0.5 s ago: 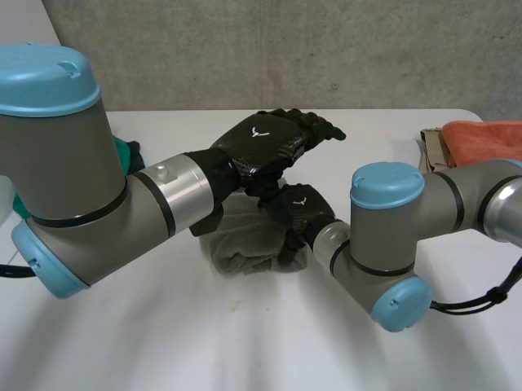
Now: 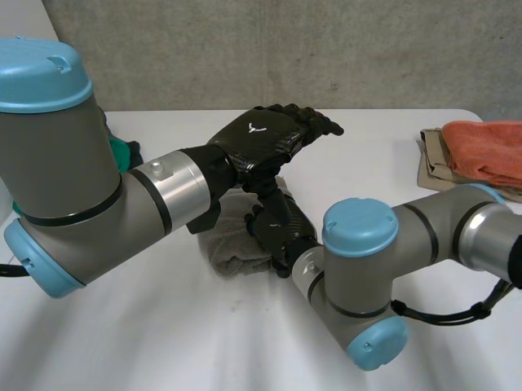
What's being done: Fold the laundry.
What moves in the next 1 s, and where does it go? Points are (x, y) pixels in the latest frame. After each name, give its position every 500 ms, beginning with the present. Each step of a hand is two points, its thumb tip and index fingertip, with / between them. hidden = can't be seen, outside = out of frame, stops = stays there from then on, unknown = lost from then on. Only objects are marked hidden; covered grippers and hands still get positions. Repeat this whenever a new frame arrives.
gray towel: (250, 224) (249, 211) (338, 99)
left robot hand: (286, 223)/(343, 132) (284, 221)/(340, 126) (269, 180)/(321, 75)
right robot hand: (250, 227)/(261, 197) (254, 199)/(268, 175) (329, 81)/(352, 39)

